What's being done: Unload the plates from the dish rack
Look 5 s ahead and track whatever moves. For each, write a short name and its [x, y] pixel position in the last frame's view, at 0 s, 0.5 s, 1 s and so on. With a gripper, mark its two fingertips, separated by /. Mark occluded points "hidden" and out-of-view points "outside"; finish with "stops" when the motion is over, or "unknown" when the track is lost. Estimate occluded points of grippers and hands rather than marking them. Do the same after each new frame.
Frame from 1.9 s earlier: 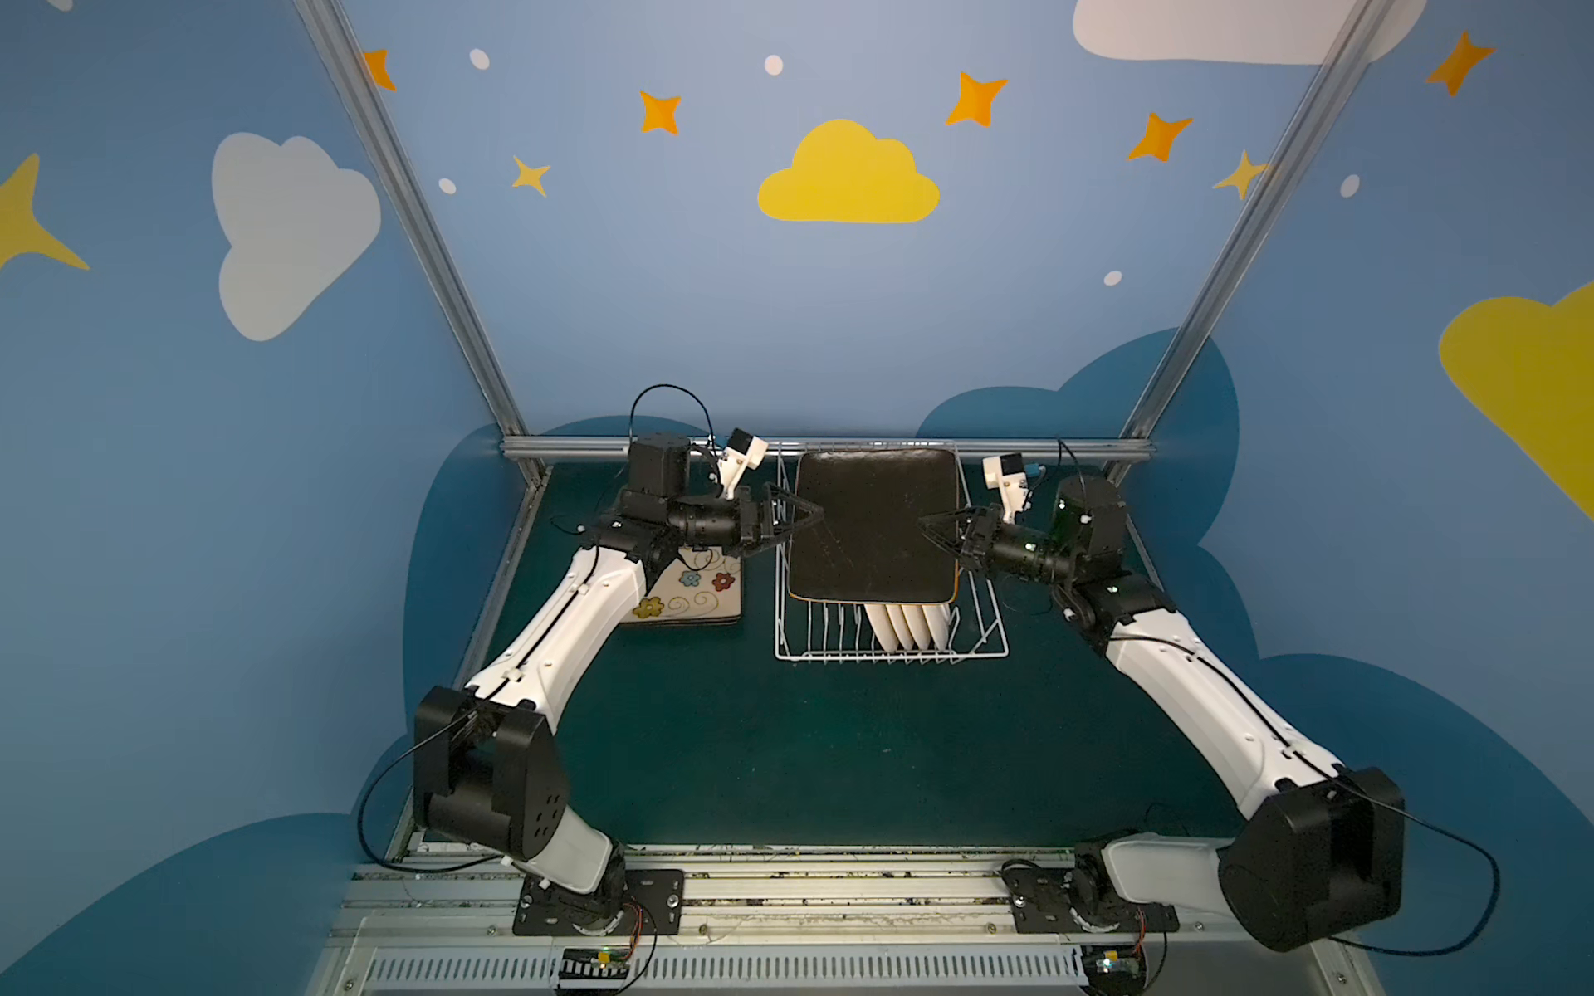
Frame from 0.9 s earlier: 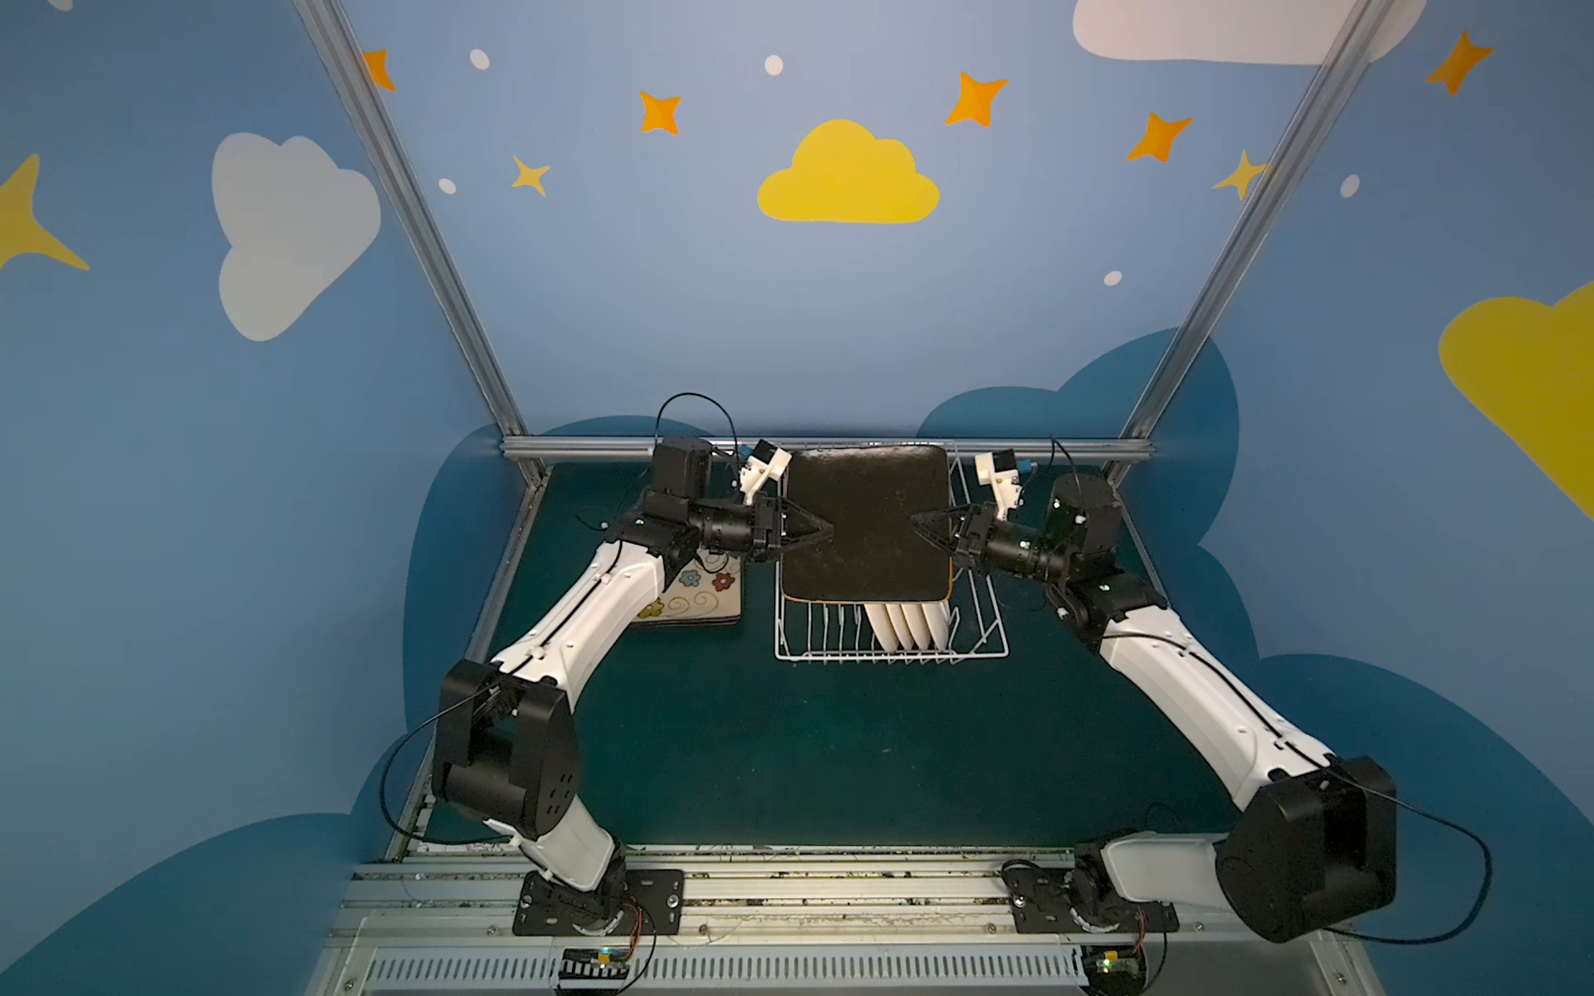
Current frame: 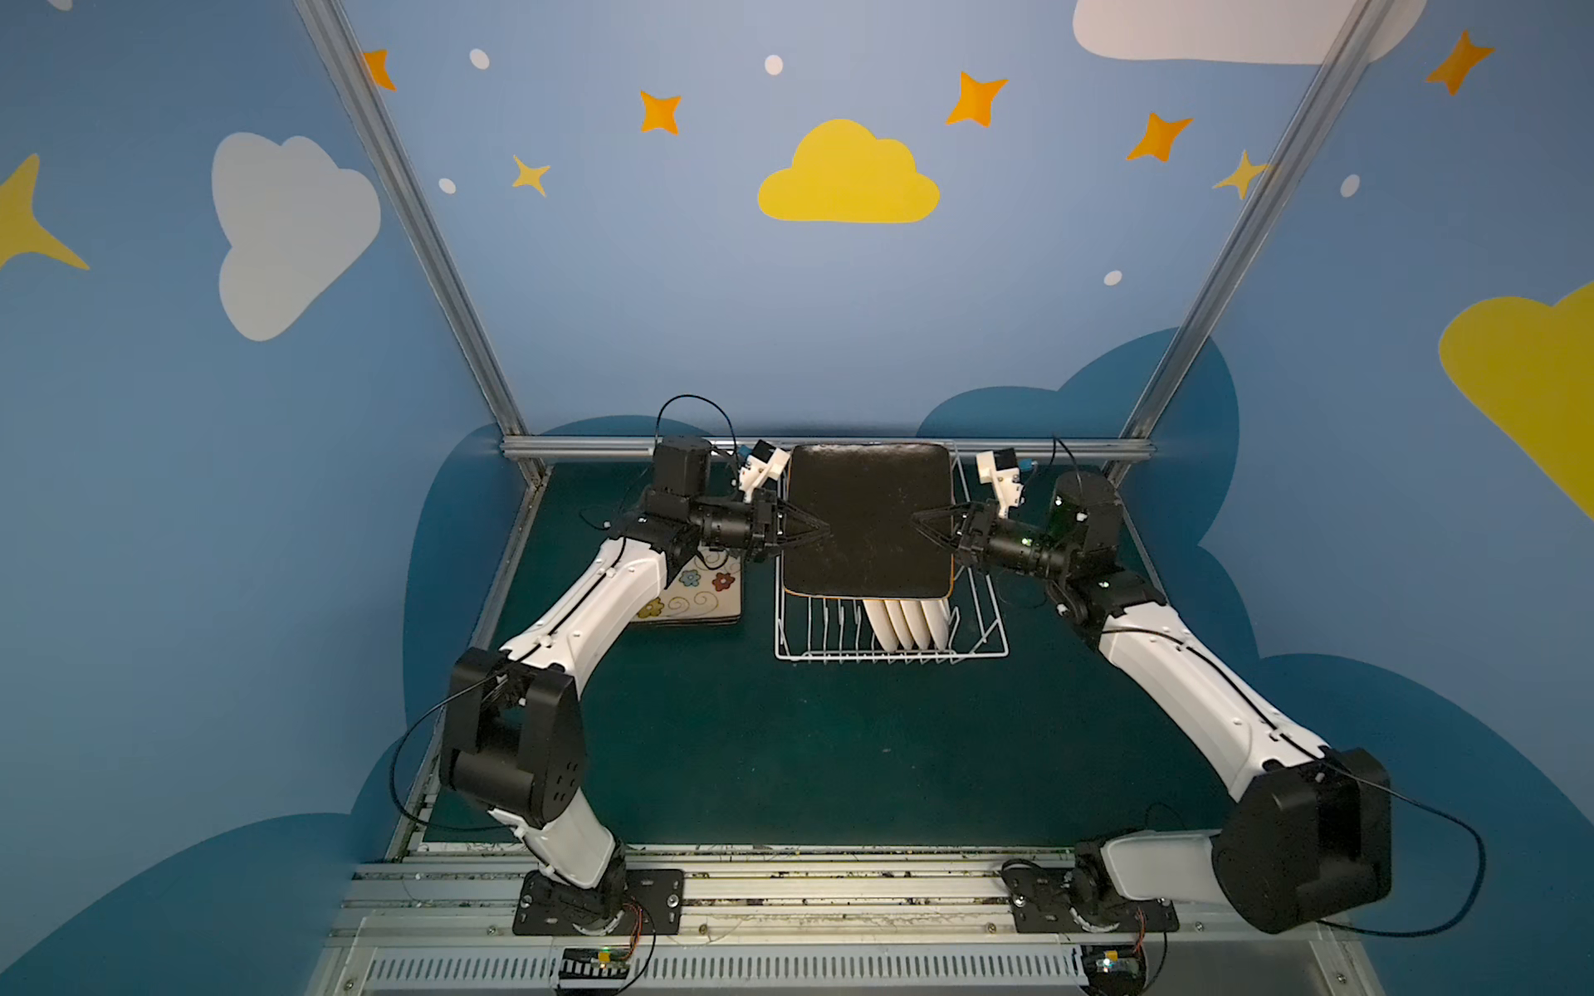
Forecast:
black square plate: [869, 520] [869, 523] [877, 520] [862, 508] [775, 490] [697, 489] [673, 533] [669, 548] [671, 554] stops
left gripper: [829, 525]/[827, 533] [829, 525]/[827, 533] [837, 520]/[834, 528] [819, 515]/[817, 523] [734, 502]/[733, 509] [659, 502]/[659, 510] [642, 540]/[642, 548] [639, 553]/[639, 561] [643, 558]/[643, 565] stops
right gripper: [912, 515]/[914, 523] [912, 518]/[914, 528] [902, 515]/[907, 535] [912, 510]/[917, 533] [902, 533]/[908, 554] [888, 554]/[896, 574] [872, 563]/[880, 583] [863, 571]/[871, 591] [857, 579]/[864, 599] stops

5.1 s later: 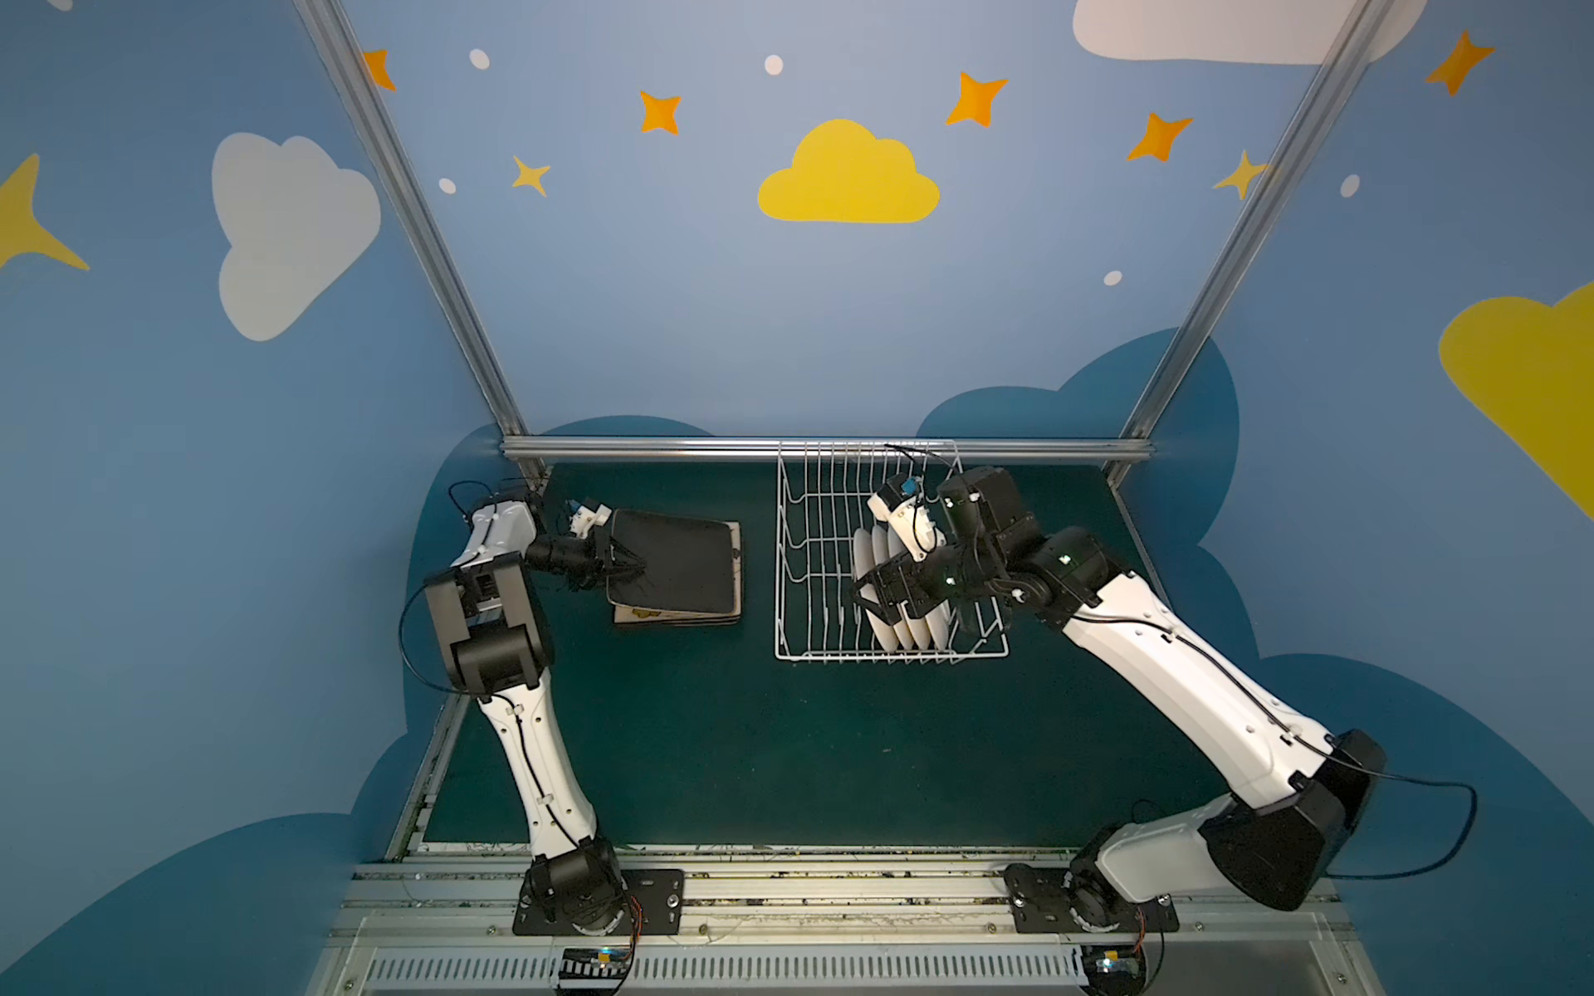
left gripper: [643, 560]/[643, 575] [645, 555]/[640, 585] [640, 550]/[635, 585] [636, 539]/[631, 567] [636, 520]/[631, 541] [654, 469]/[646, 484] [727, 503]/[720, 520] [809, 554]/[801, 574] [849, 570]/[842, 590] [869, 573]/[861, 592] [875, 571]/[867, 588]
right gripper: [854, 585]/[862, 605] [854, 585]/[862, 605] [854, 588]/[862, 608] [854, 586]/[862, 606] [858, 583]/[865, 603] [876, 571]/[883, 593] [884, 575]/[891, 595] [896, 596]/[903, 616] [921, 599]/[929, 621] [935, 598]/[942, 620] [939, 595]/[946, 617]

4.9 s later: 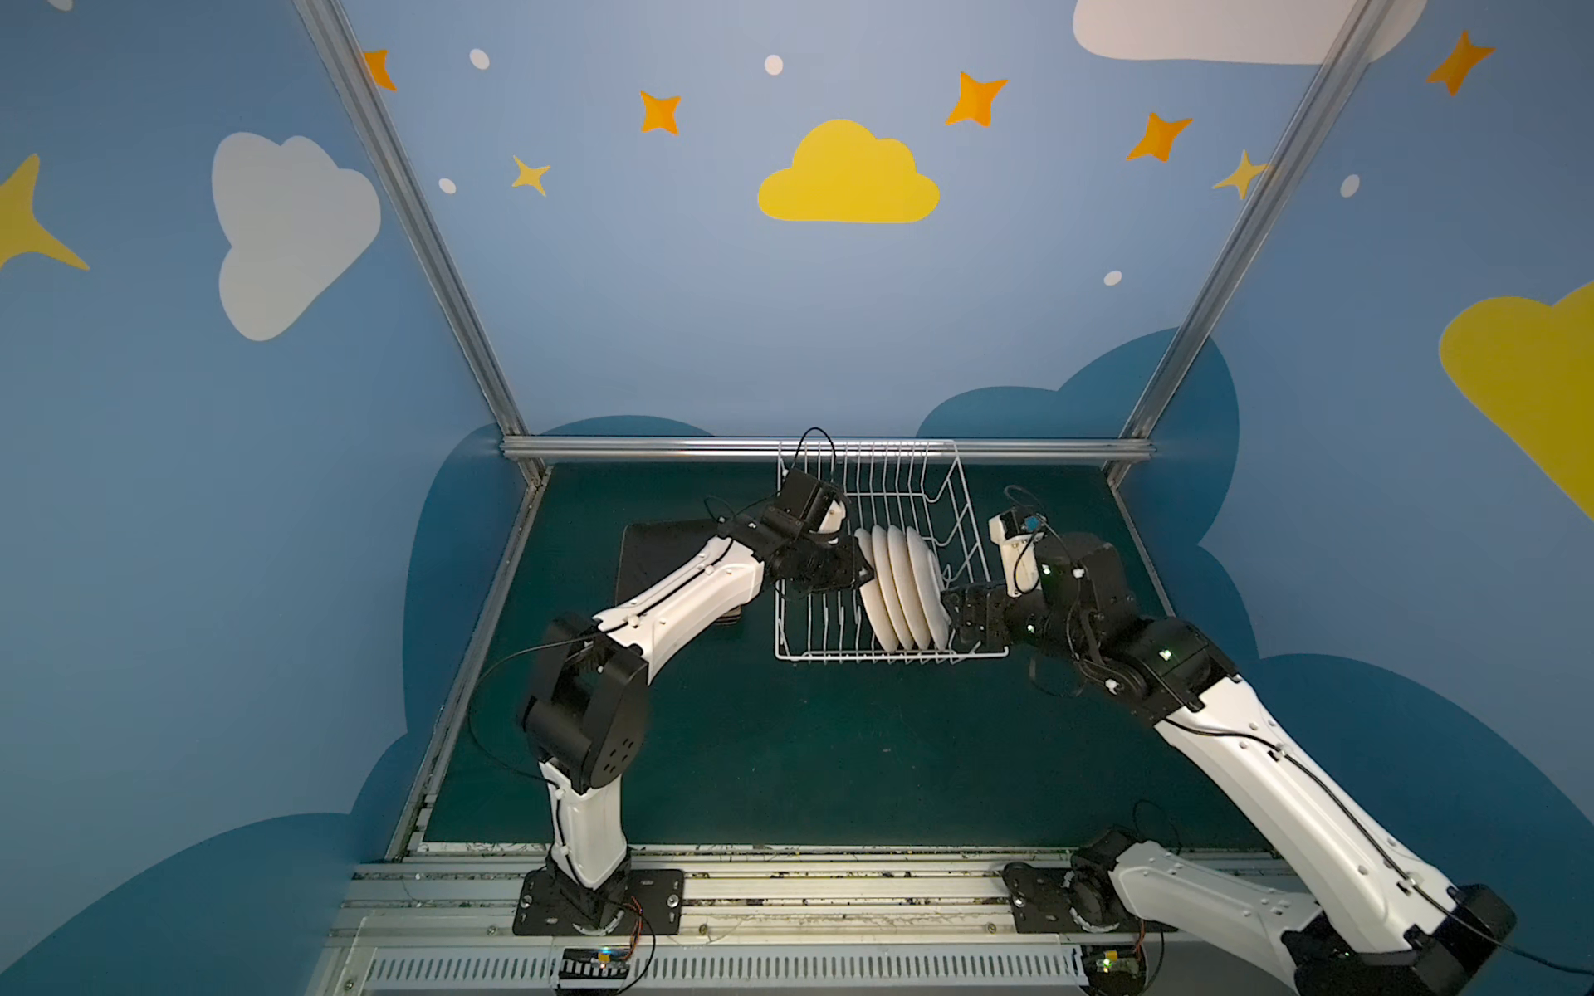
round white plate with orange sunburst: [872, 590] [872, 590] [872, 590] [875, 589] [877, 583] [879, 575] [868, 569] [855, 559] [843, 525] [834, 503] [832, 503]
left gripper: [874, 570]/[867, 588] [876, 574]/[868, 591] [877, 577]/[869, 593] [879, 579]/[872, 590] [883, 575]/[876, 582] [886, 565]/[879, 573] [876, 558]/[868, 565] [862, 549]/[854, 556] [851, 530]/[842, 535] [837, 528]/[827, 529] [831, 544]/[821, 537]
right gripper: [939, 595]/[947, 618] [937, 593]/[945, 616] [935, 591]/[942, 614] [935, 592]/[943, 614] [936, 593]/[944, 615] [936, 593]/[944, 615] [935, 593]/[943, 615] [935, 589]/[942, 612] [941, 573]/[946, 595] [947, 544]/[952, 566] [940, 505]/[945, 528]

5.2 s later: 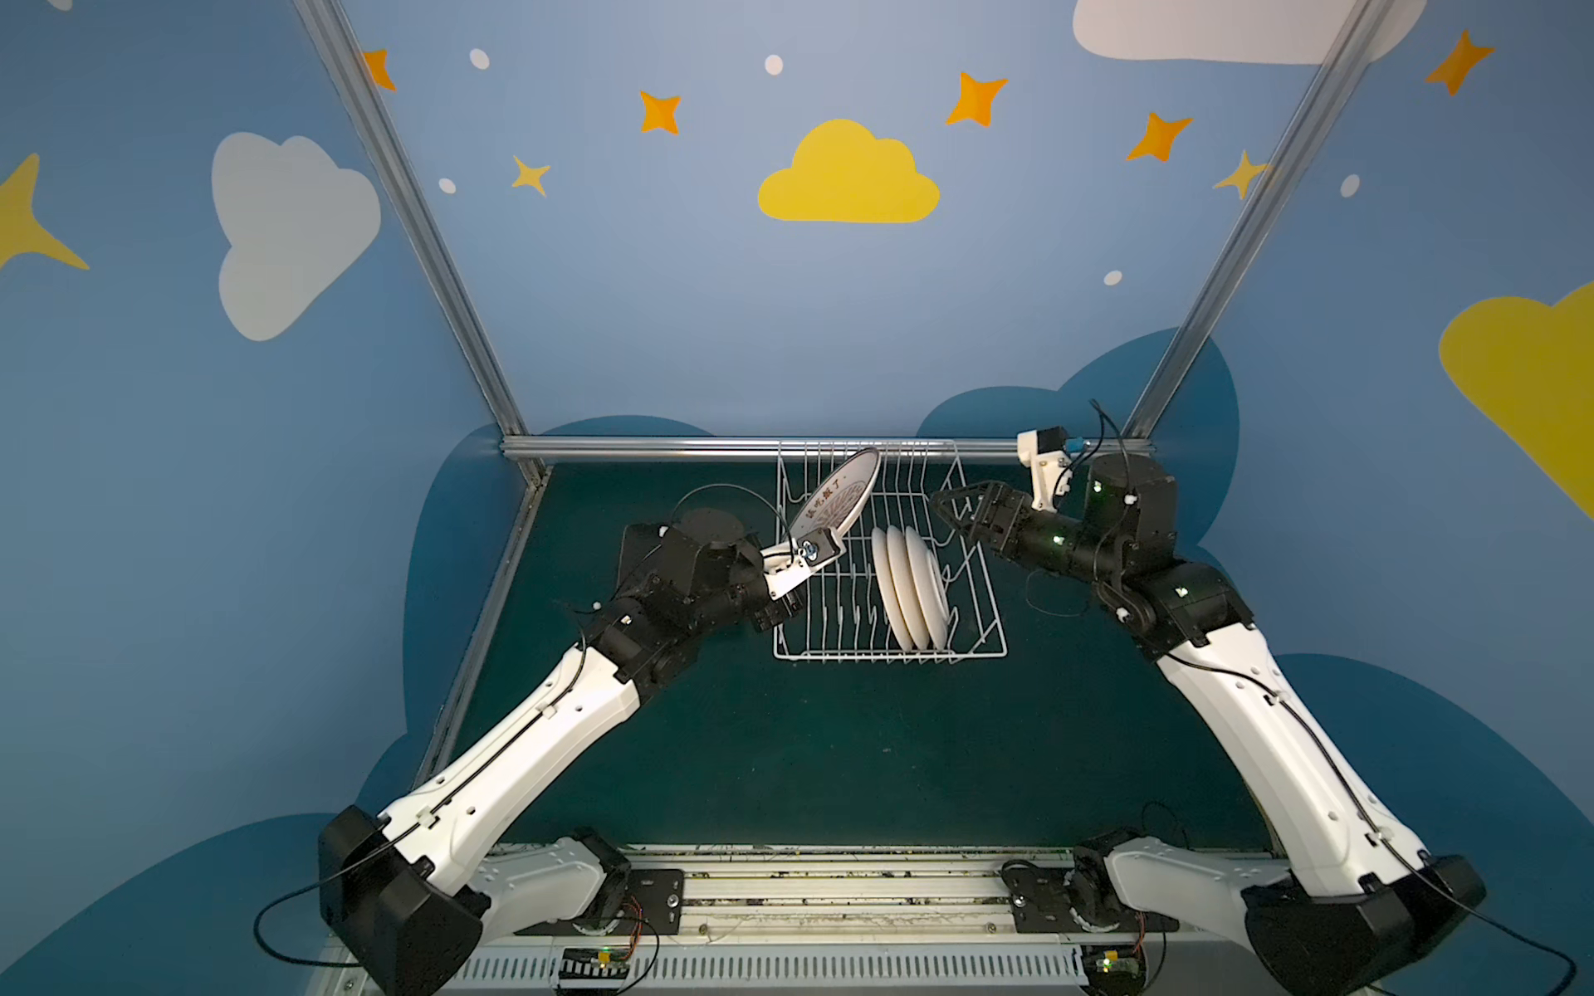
round white plate with orange sunburst: [834, 505] [834, 518] [844, 538] [853, 546] [849, 545] [889, 529] [917, 516] [908, 527] [904, 530] [894, 530] [892, 532]
left gripper: [834, 545]/[824, 535] [829, 563]/[822, 553] [819, 585]/[814, 575] [824, 589]/[819, 581] [824, 565]/[819, 588] [808, 540]/[811, 575] [804, 549]/[803, 570] [850, 524]/[845, 541] [870, 528]/[865, 538] [863, 532]/[859, 540] [858, 535]/[855, 542]
right gripper: [929, 496]/[934, 518] [909, 498]/[914, 520] [887, 515]/[894, 535] [887, 536]/[894, 552] [889, 545]/[892, 553] [926, 535]/[929, 542] [959, 524]/[962, 531] [949, 529]/[952, 537] [944, 533]/[947, 540] [936, 531]/[938, 538] [928, 532]/[930, 540]

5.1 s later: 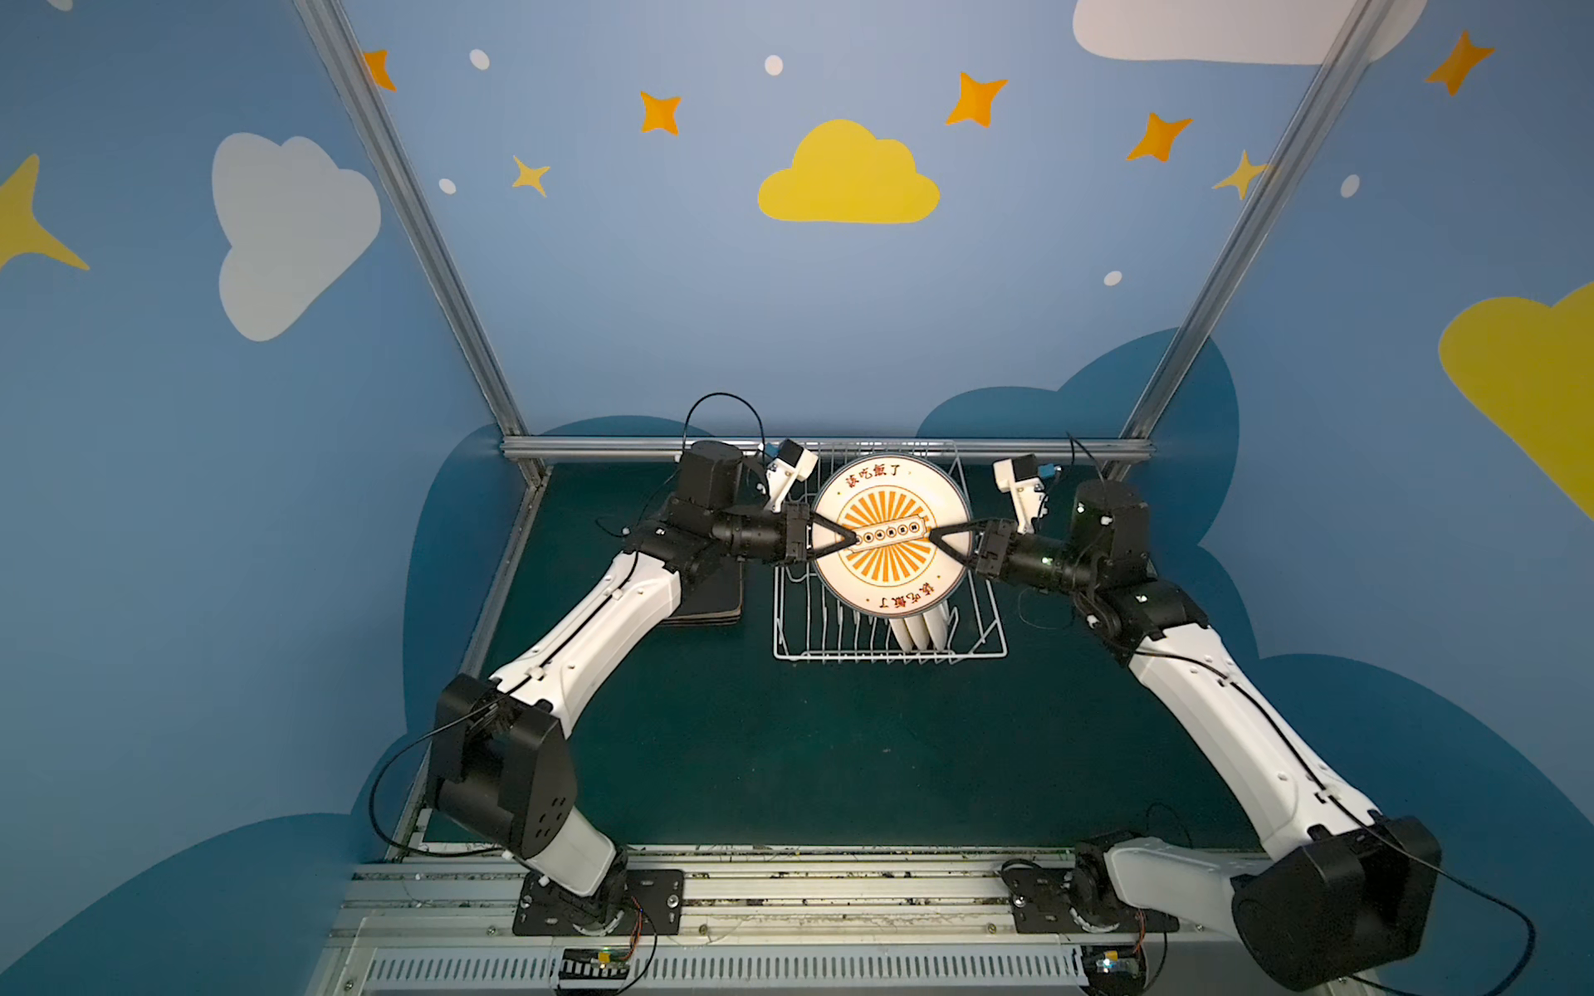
round white plate with orange sunburst: [892, 533] [884, 535] [841, 604] [793, 712] [783, 746] [791, 739] stops
left gripper: [857, 535]/[854, 543] [852, 540]/[849, 548] [809, 611]/[806, 619] [761, 720]/[759, 727] [756, 754]/[753, 761] [766, 743]/[761, 753] [782, 727]/[772, 745] [778, 696]/[759, 726] [752, 674]/[741, 698] [752, 616]/[745, 639] [820, 561]/[812, 581]
right gripper: [927, 533]/[929, 540] [917, 543]/[924, 555] [917, 582]/[925, 600] [919, 600]/[927, 620] [920, 600]/[927, 620] [921, 600]/[929, 620] [921, 600]/[929, 620] [923, 599]/[931, 619] [928, 597]/[935, 617] [935, 593]/[943, 613] [940, 591]/[948, 611]

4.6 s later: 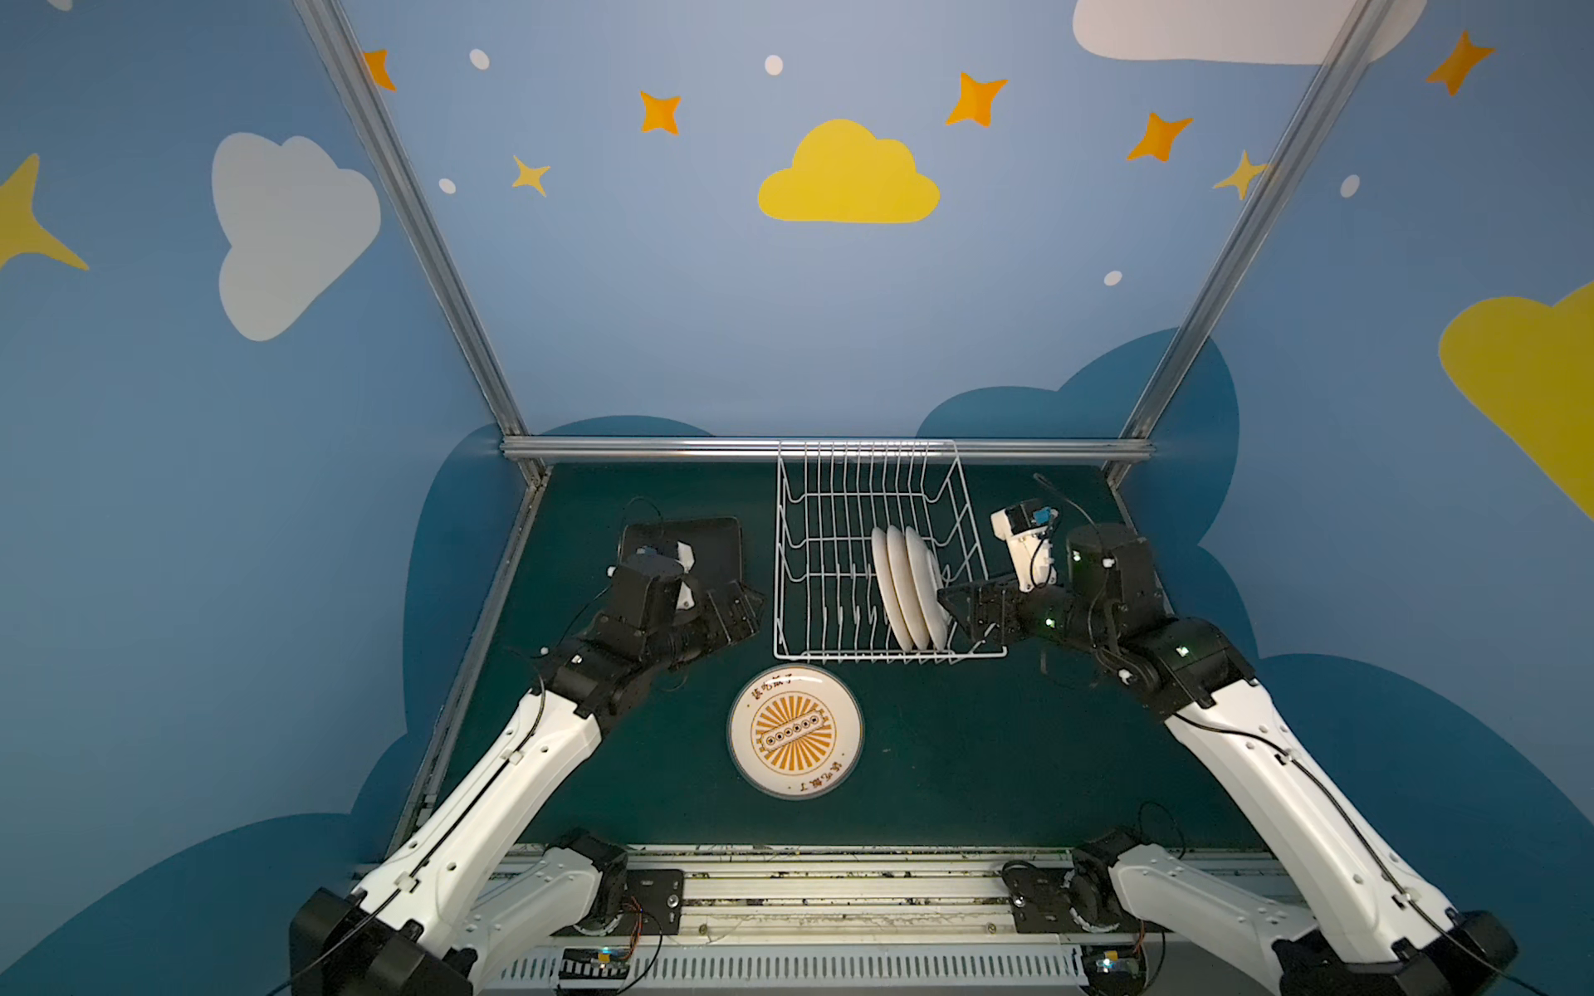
round white patterned plate: [892, 588] [892, 588] [892, 588] [892, 588] [892, 588] [893, 588] [895, 584] [887, 568] [863, 536] [828, 515] [815, 518]
left gripper: [762, 603]/[755, 625] [834, 550]/[827, 570] [872, 559]/[864, 576] [887, 572]/[878, 588] [891, 577]/[883, 590] [895, 578]/[887, 587] [899, 572]/[892, 580] [892, 556]/[885, 563] [870, 529]/[862, 535] [834, 531]/[825, 532] [814, 553]/[804, 547]
right gripper: [936, 593]/[944, 613] [941, 590]/[949, 610] [958, 592]/[963, 612] [963, 591]/[968, 611] [966, 590]/[971, 610] [966, 590]/[971, 610] [966, 590]/[971, 610] [965, 587]/[970, 607] [958, 576]/[963, 596] [945, 549]/[950, 568] [929, 518]/[933, 539]

